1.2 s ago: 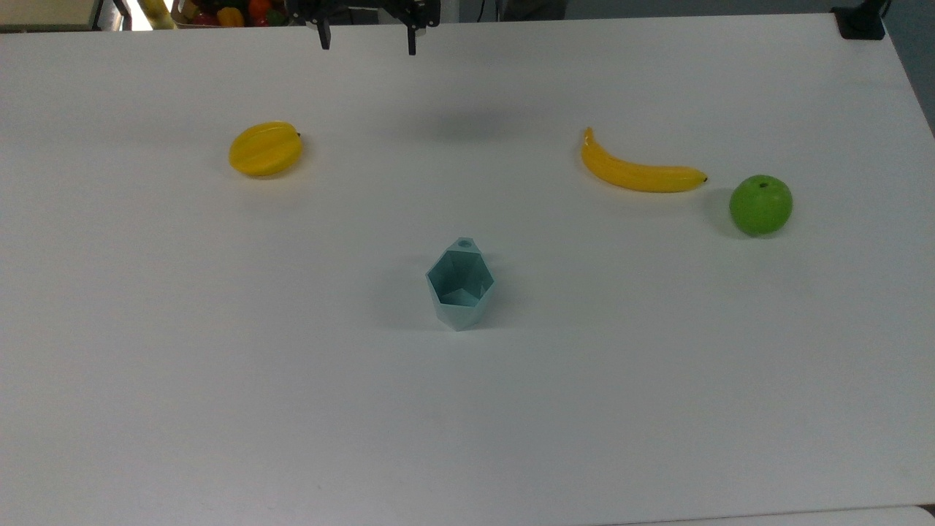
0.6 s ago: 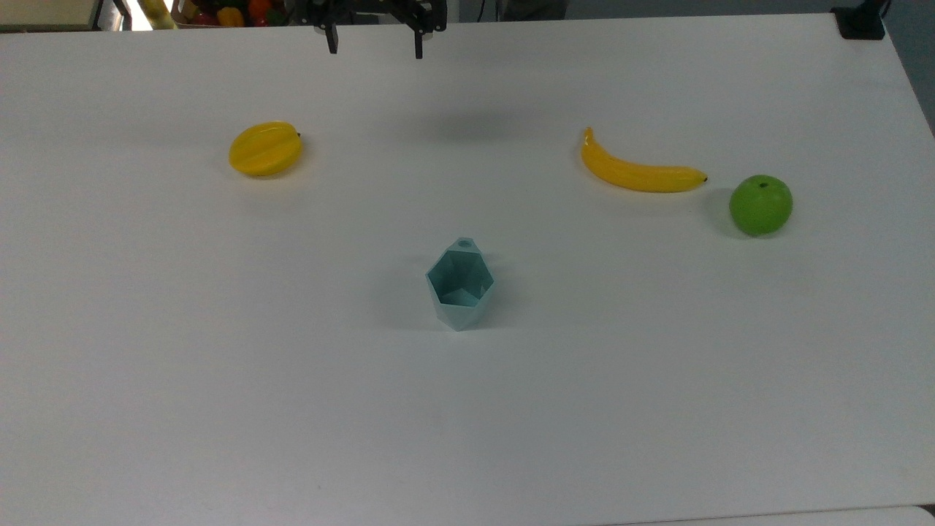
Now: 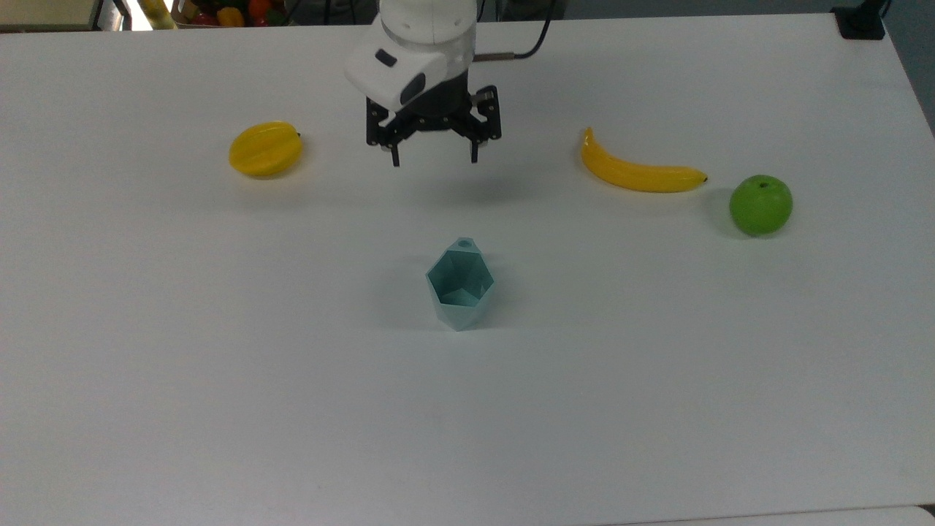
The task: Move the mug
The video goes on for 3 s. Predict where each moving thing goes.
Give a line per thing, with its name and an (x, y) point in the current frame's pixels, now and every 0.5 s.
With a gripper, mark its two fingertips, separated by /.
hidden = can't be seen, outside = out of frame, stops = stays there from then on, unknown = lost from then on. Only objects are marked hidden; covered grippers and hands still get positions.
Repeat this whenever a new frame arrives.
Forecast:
teal hexagonal mug: (460, 283) (460, 283) (462, 288) (457, 254) (445, 175) stops
black robot gripper: (396, 165)/(475, 162) (428, 234)/(488, 232) (447, 262)/(482, 262) (447, 222)/(472, 223) (436, 143)/(460, 144) (428, 136)/(462, 139) (400, 100)/(468, 109)

